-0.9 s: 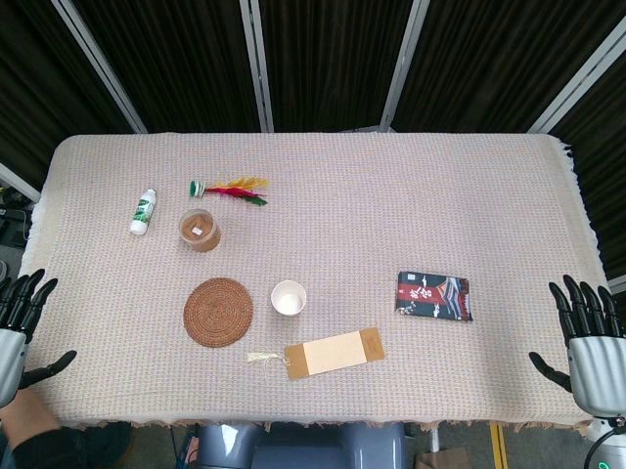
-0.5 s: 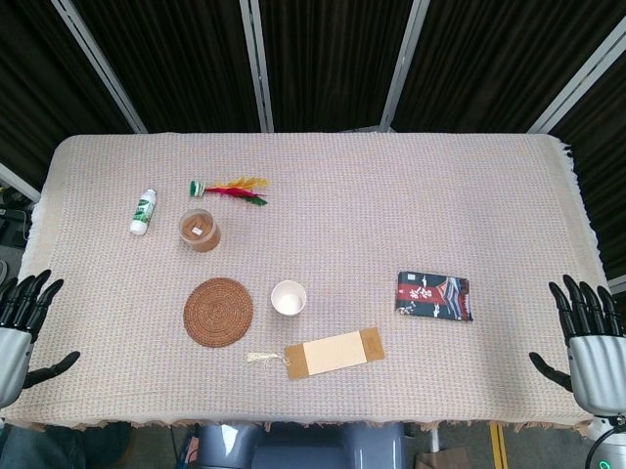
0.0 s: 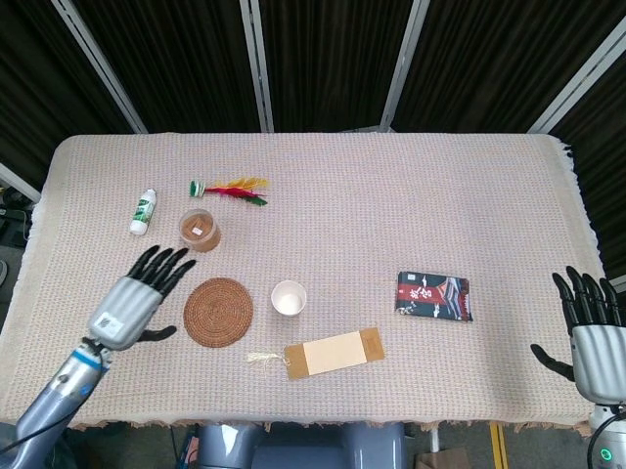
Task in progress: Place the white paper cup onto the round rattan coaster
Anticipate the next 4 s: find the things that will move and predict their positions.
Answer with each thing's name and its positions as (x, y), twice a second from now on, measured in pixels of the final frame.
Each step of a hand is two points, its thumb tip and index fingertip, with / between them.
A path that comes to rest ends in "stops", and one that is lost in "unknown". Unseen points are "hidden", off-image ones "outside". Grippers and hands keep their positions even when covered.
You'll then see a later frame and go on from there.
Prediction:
white paper cup: (289, 298) (289, 298) hidden hidden hidden (199, 304) (206, 302) stops
left robot hand: (175, 328)/(195, 261) (277, 319)/(320, 268) (291, 321)/(322, 285) (289, 312)/(313, 278) (244, 299)/(264, 264) (202, 324)/(225, 289) (211, 322)/(238, 285) (177, 311)/(196, 254) (156, 305)/(171, 234)
right robot hand: (532, 346)/(554, 275) (547, 333)/(574, 262) (556, 328)/(586, 257) (557, 327)/(589, 256) (547, 333)/(575, 262) (541, 338)/(567, 266) (545, 337)/(571, 265) (540, 341)/(566, 269) (537, 344)/(563, 272)

